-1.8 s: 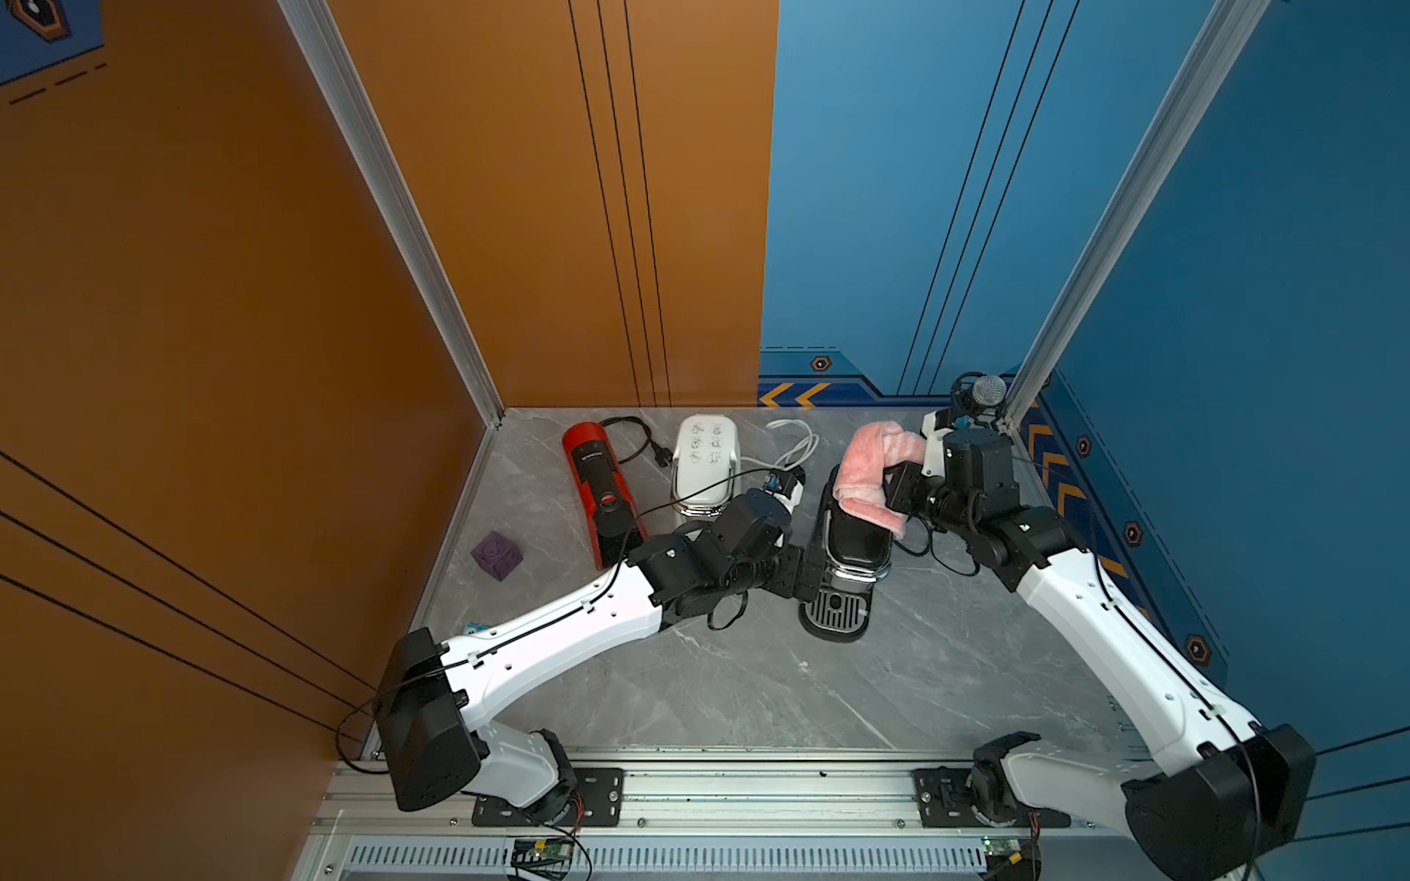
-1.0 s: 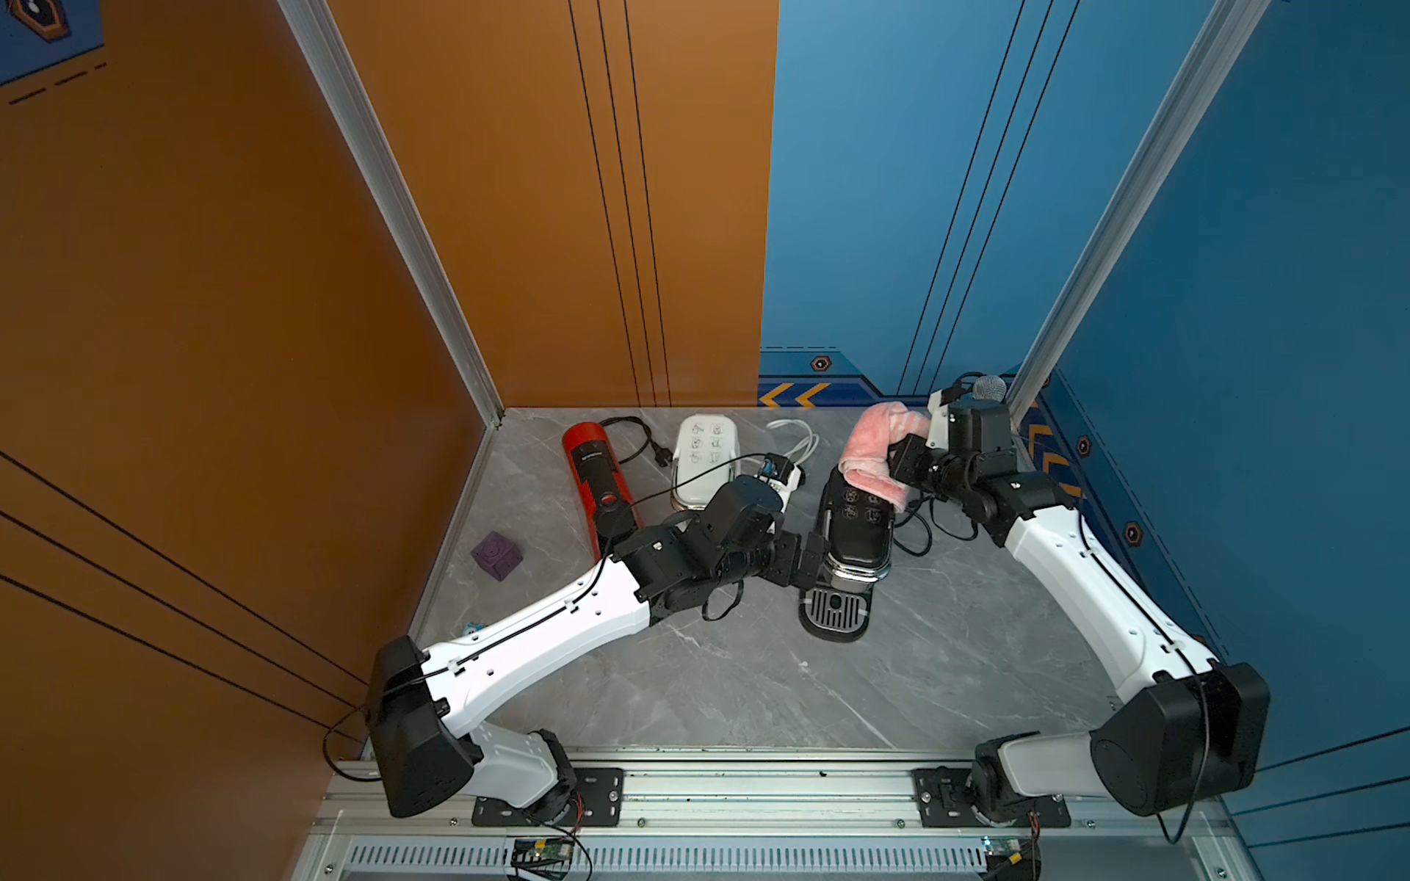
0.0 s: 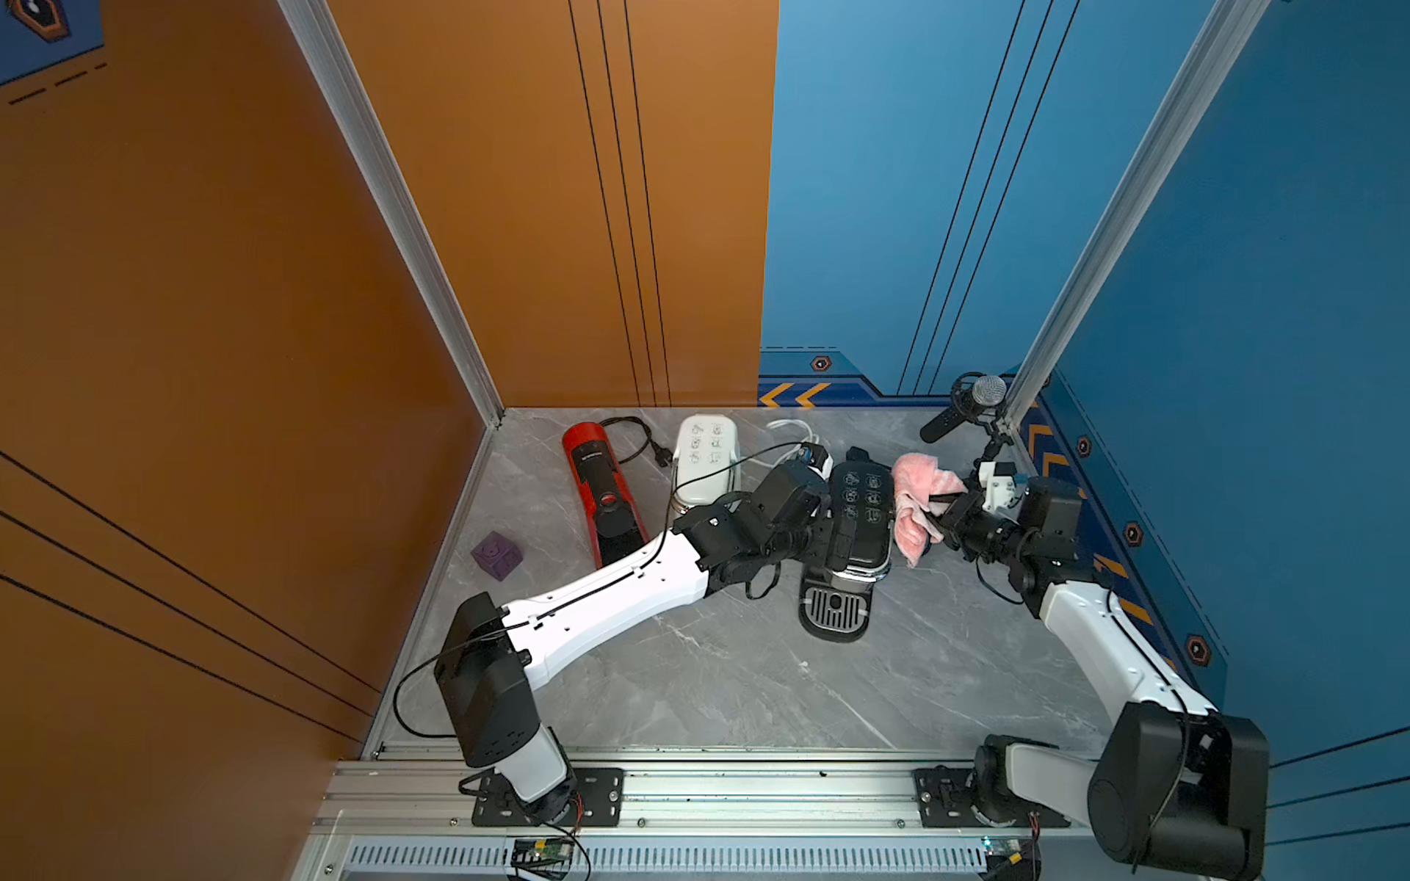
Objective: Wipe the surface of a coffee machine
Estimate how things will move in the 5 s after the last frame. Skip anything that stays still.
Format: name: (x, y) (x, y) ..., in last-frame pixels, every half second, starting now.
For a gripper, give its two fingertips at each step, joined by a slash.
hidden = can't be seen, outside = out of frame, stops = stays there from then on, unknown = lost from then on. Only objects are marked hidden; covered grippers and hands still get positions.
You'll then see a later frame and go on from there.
pink cloth: (923, 502) (906, 546) (912, 531) (917, 513) (898, 568) (912, 535) (910, 523) (912, 560) (935, 556) (950, 553) (960, 549)
robot's left gripper: (796, 514)/(855, 533) (805, 515)/(863, 532) (806, 515)/(864, 532) (807, 515)/(864, 533) (807, 517)/(865, 536) (806, 521)/(864, 540) (815, 542)/(873, 562) (817, 556)/(875, 578) (825, 553)/(884, 576) (829, 553)/(888, 578) (845, 552)/(903, 578)
robot's right gripper: (915, 500)/(918, 506) (890, 544)/(894, 551) (898, 530)/(903, 537) (904, 525)/(910, 532) (884, 573)/(891, 579) (907, 512)/(914, 518) (890, 546)/(896, 552) (887, 586)/(894, 592) (943, 551)/(951, 557) (954, 548)/(963, 555) (963, 548)/(971, 554)

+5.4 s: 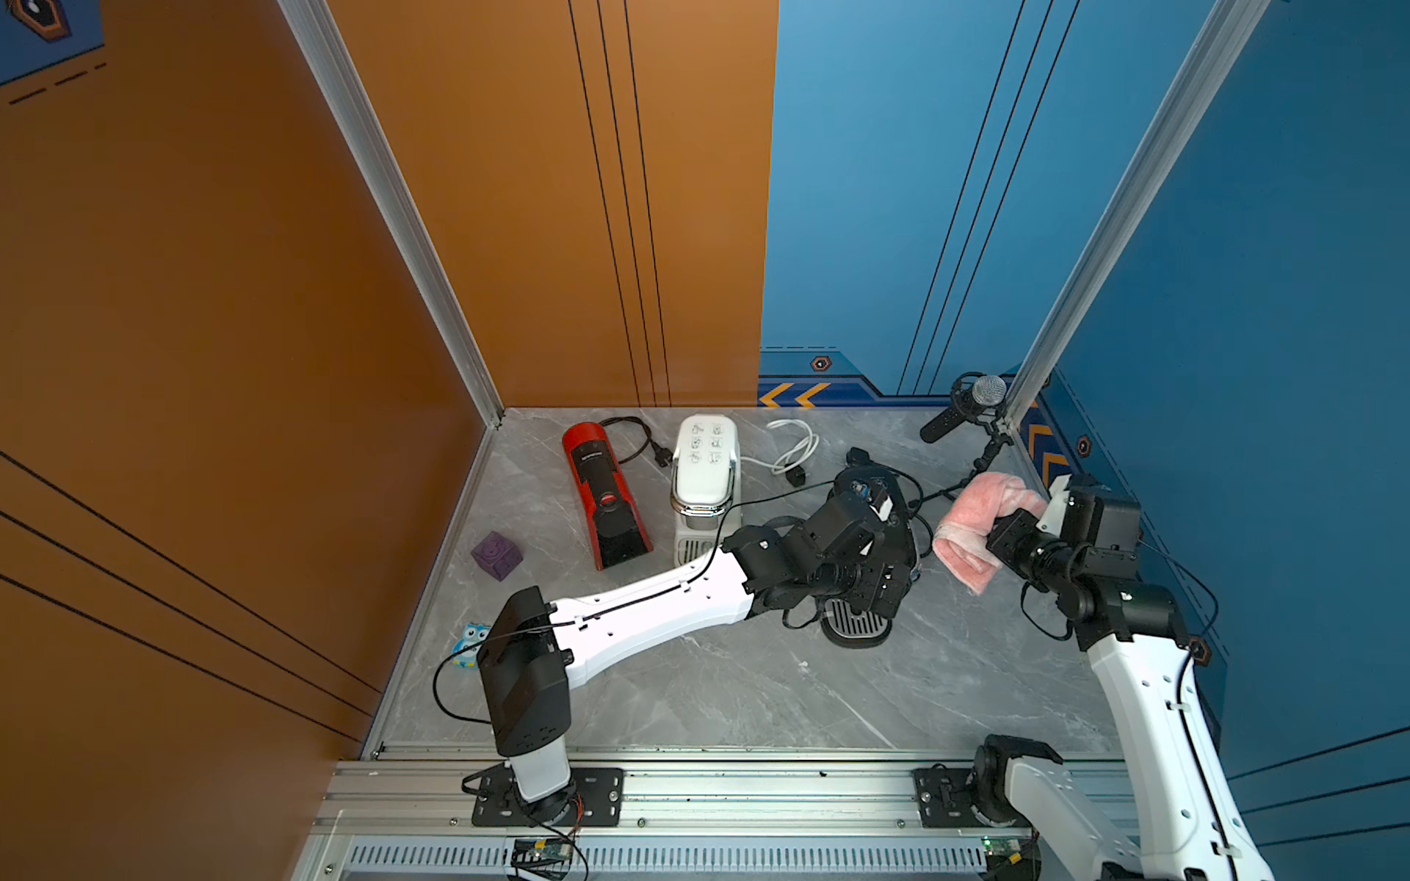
pink cloth: (983, 526) (952, 497) (867, 499) (831, 507) (824, 507) (810, 488) (827, 505) (820, 503) hidden (815, 553) (830, 512)
robot's left gripper: (852, 559)/(911, 586) (767, 542)/(824, 560) (759, 512)/(798, 503) (797, 514)/(824, 499) (817, 509)/(820, 508) (801, 496)/(805, 495) (814, 518)/(819, 518) (814, 505)/(819, 506) (809, 547)/(814, 547) (812, 561)/(817, 562) (824, 516)/(829, 516)
robot's right gripper: (988, 523)/(996, 530) (964, 480)/(971, 485) (861, 492)/(866, 494) (824, 509)/(828, 510) (821, 505)/(828, 505) (878, 505)/(912, 511) (890, 504)/(928, 509) (882, 494)/(917, 499) stops

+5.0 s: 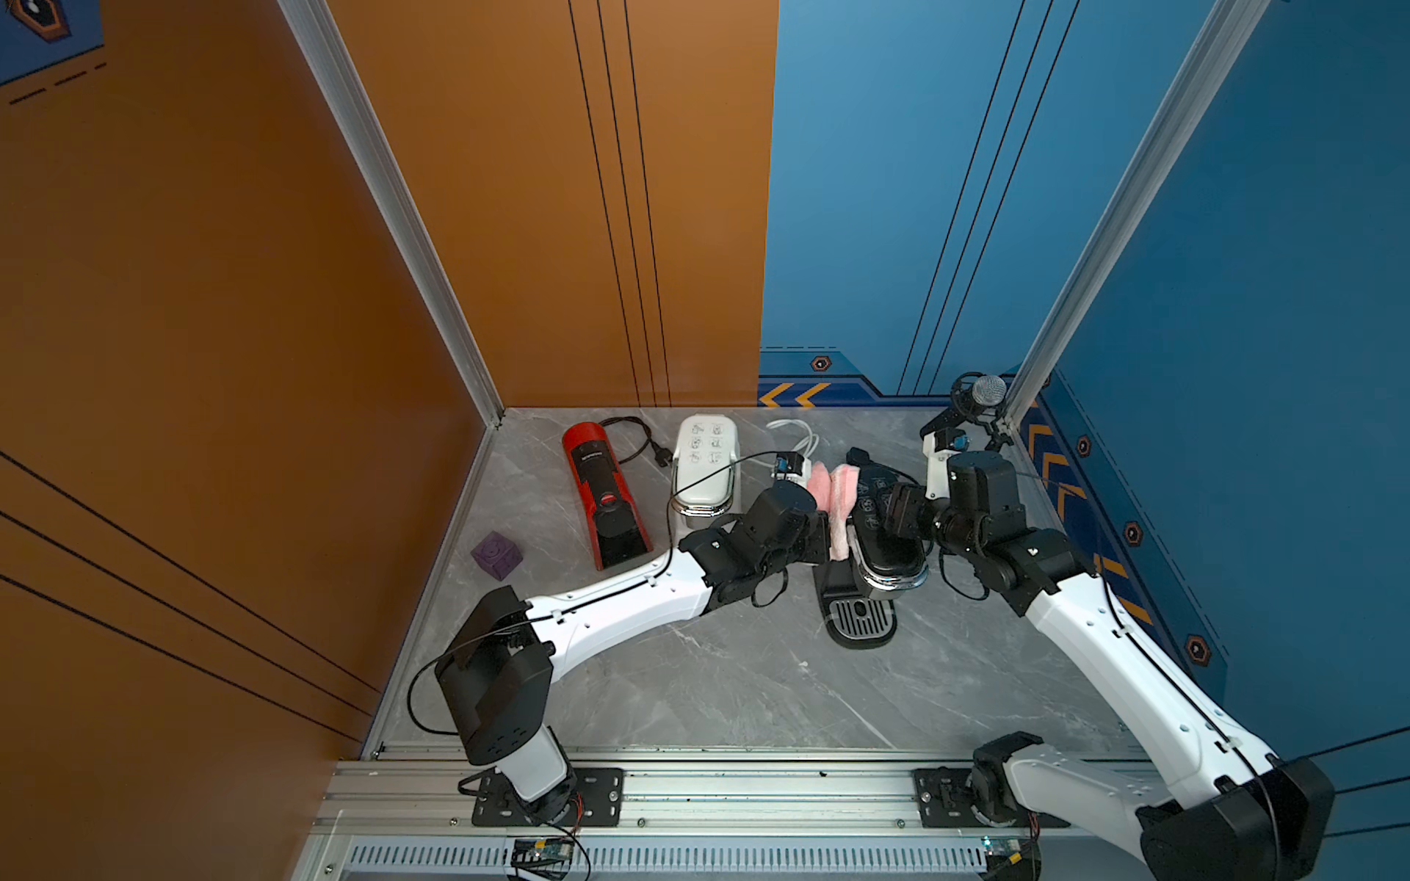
pink cloth: (831, 509) (815, 534) (807, 527) (799, 512) (787, 506) (784, 504) (786, 504) (789, 503) (803, 496) (833, 481) (852, 474)
robot's left gripper: (823, 519)/(827, 520) (808, 558)/(813, 559) (800, 517)/(805, 518) (788, 523)/(792, 524) (770, 510)/(775, 511) (769, 513)/(774, 514) (769, 512)/(774, 513) (772, 512)/(777, 513) (786, 504)/(791, 505) (822, 488)/(826, 489) (853, 475)/(857, 476)
robot's right gripper: (877, 495)/(911, 500) (878, 495)/(914, 501) (850, 460)/(890, 460) (834, 471)/(870, 461) (835, 477)/(868, 466) (834, 501)/(880, 483) (865, 568)/(932, 546) (874, 581)/(942, 565) (895, 593)/(964, 578) (891, 593)/(959, 580) (920, 537)/(987, 547)

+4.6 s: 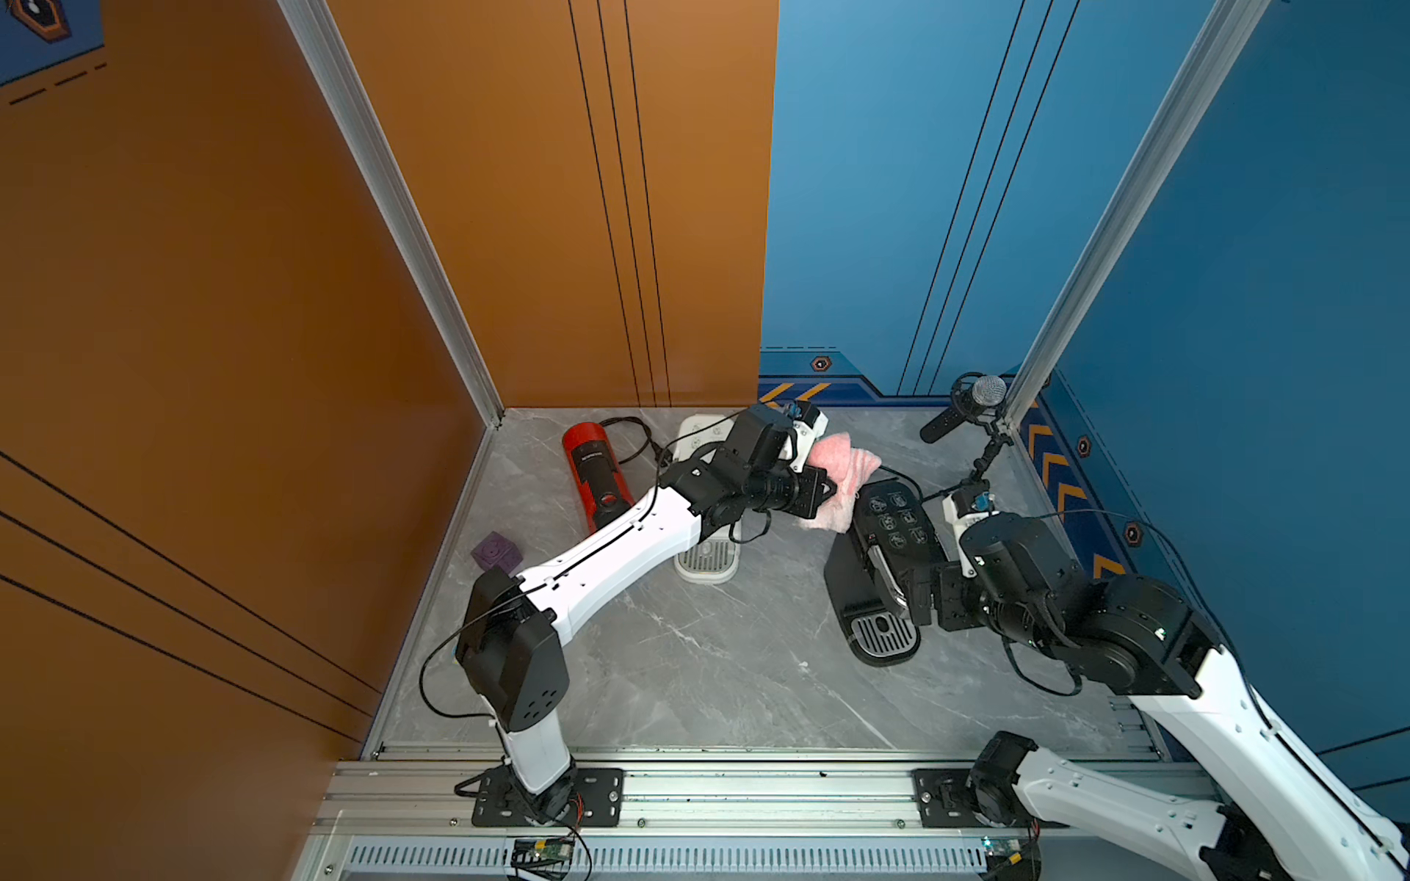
pink cloth: (839, 478) (855, 474) (857, 472) (839, 504) (826, 531) (850, 491) (870, 474) (850, 497) (828, 527) (839, 500) (832, 516)
robot's left gripper: (830, 486)/(834, 487) (855, 476)/(858, 477) (856, 476)/(859, 478) (844, 513)/(847, 514) (829, 543)/(833, 545) (854, 488)/(857, 489) (870, 485)/(873, 486) (847, 511)/(850, 512) (835, 537)/(838, 539) (850, 497)/(854, 499) (837, 530)/(840, 532)
robot's right gripper: (899, 580)/(969, 570) (917, 533)/(980, 544) (904, 522)/(960, 535) (903, 508)/(958, 522) (899, 507)/(952, 521) (914, 521)/(967, 539) (919, 524)/(972, 544) (917, 526)/(968, 546) stops

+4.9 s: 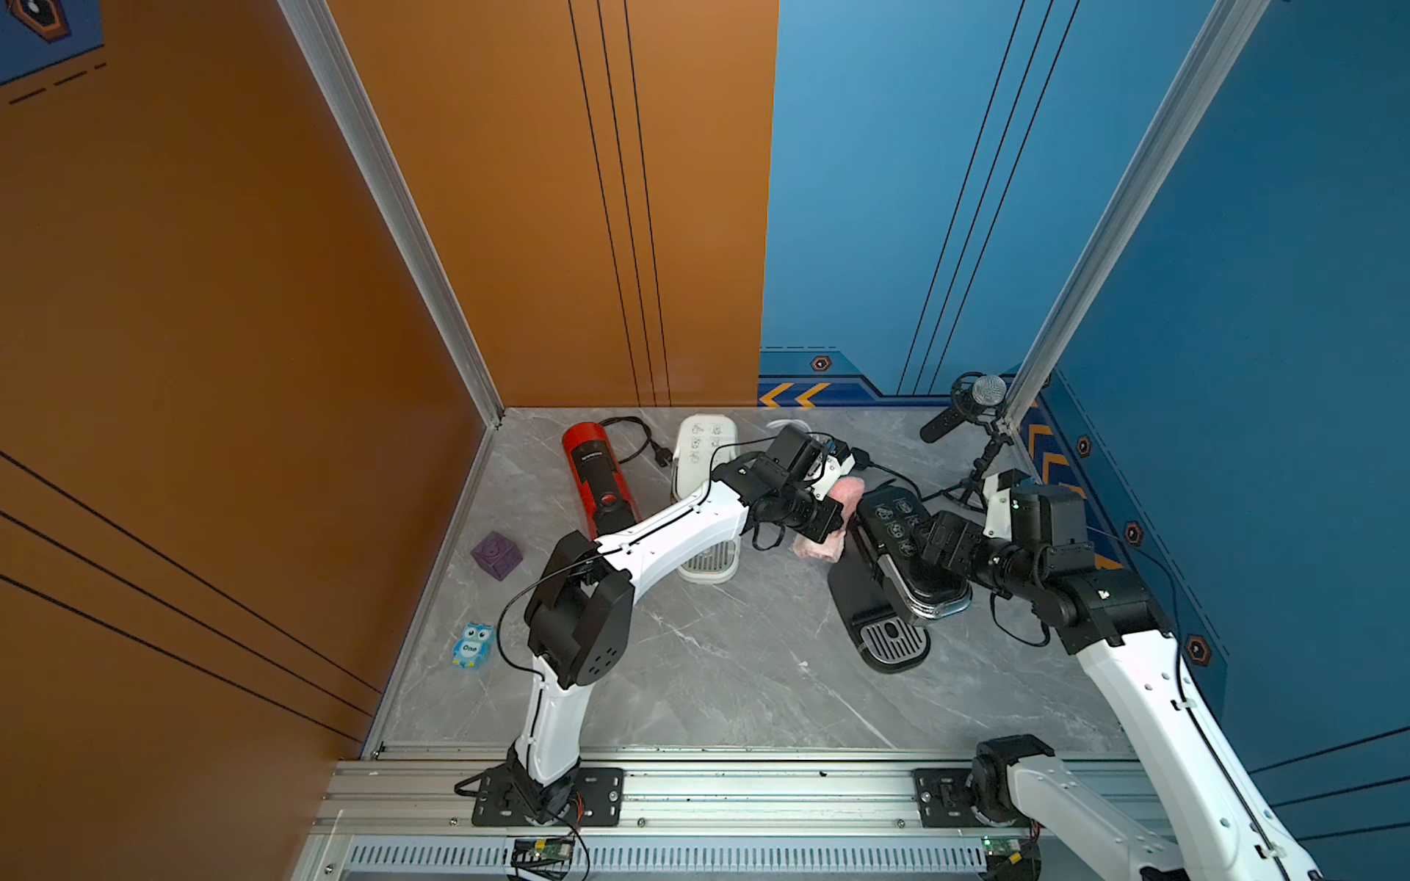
pink cloth: (831, 518) (835, 509) (839, 500) (827, 488) (821, 495) (823, 532) (825, 569) (841, 601) (869, 644) (887, 636) (885, 629)
robot's left gripper: (839, 522)/(843, 524) (833, 540)/(837, 542) (848, 508)/(851, 510) (839, 464)/(843, 467) (799, 544)/(803, 547) (794, 583)/(798, 587) (809, 595)/(814, 599) (824, 614)/(829, 618) (849, 662)/(853, 666) (866, 636)/(870, 638) (860, 628)/(865, 629)
robot's right gripper: (915, 530)/(965, 553) (915, 530)/(964, 554) (913, 531)/(962, 555) (918, 538)/(966, 569) (939, 561)/(966, 610) (940, 568)/(947, 619) (936, 557)/(935, 604) (941, 563)/(942, 610) (951, 563)/(958, 612) (971, 559)/(987, 609) (975, 577)/(998, 626)

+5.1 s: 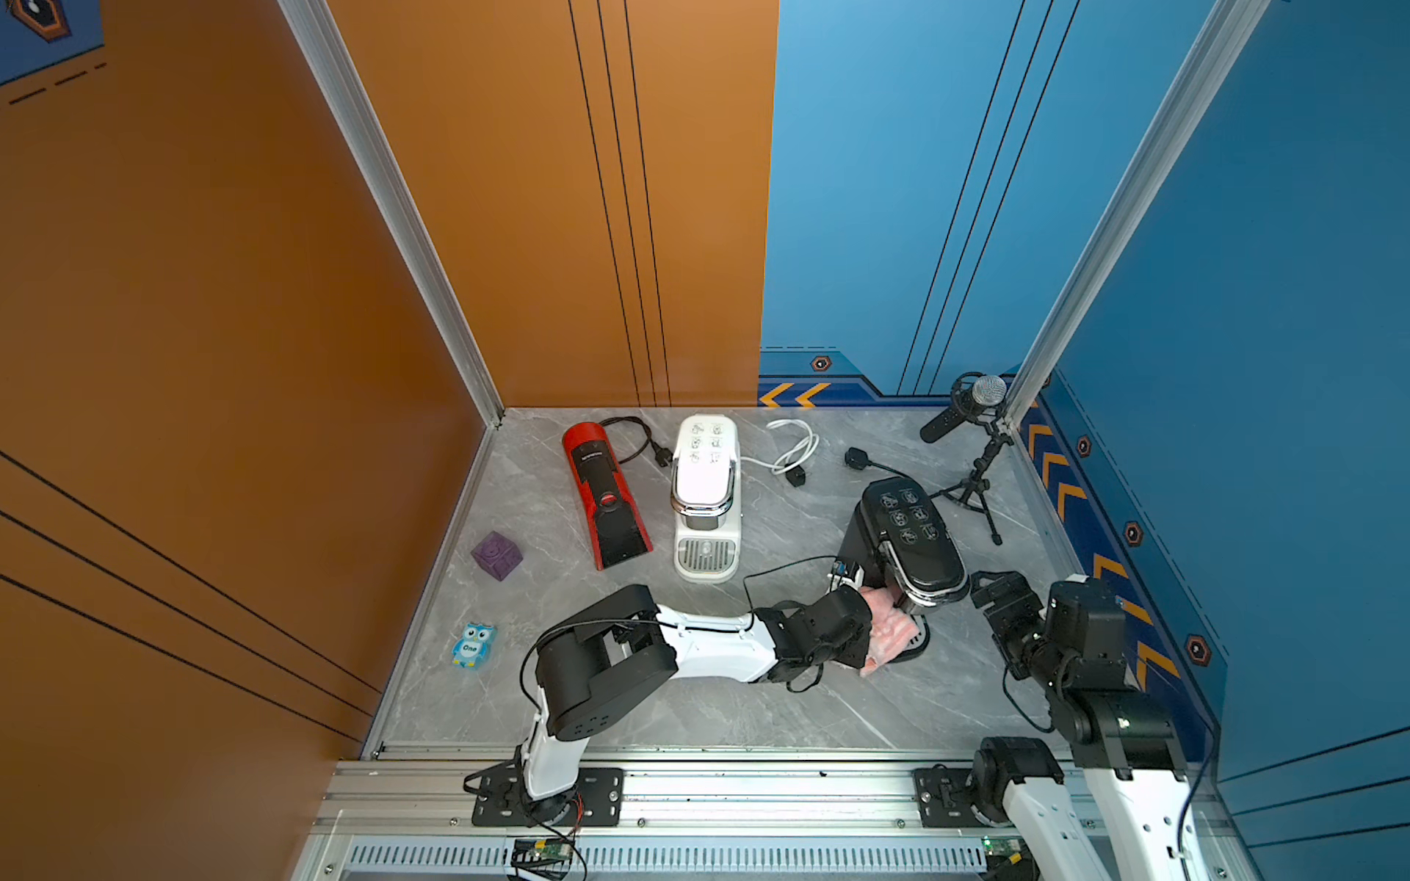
pink cloth: (884, 628) (875, 619) (855, 607) (835, 595) (827, 587) (811, 574) (779, 560) (769, 540) (776, 532) (783, 524) (789, 518)
black coffee machine: (901, 566) (895, 559) (877, 545) (860, 531) stops
robot's left gripper: (858, 624)/(863, 626) (849, 612)/(853, 613) (831, 598)/(835, 598) (812, 593)/(817, 594) (808, 589)/(813, 589) (801, 581)/(805, 582) (745, 553)/(749, 554) (758, 545)/(761, 545) (767, 524)/(769, 524) (775, 521)/(778, 522) (774, 528)/(789, 531)
robot's right gripper: (975, 576)/(1000, 624) (957, 581)/(963, 592) (909, 568)/(911, 570) (886, 543)/(887, 544) (879, 551)/(881, 553) (904, 559)/(916, 574) (931, 527)/(953, 551) (817, 527)/(842, 545) (772, 497)/(790, 521) (760, 495)/(766, 509) (775, 506)/(778, 510)

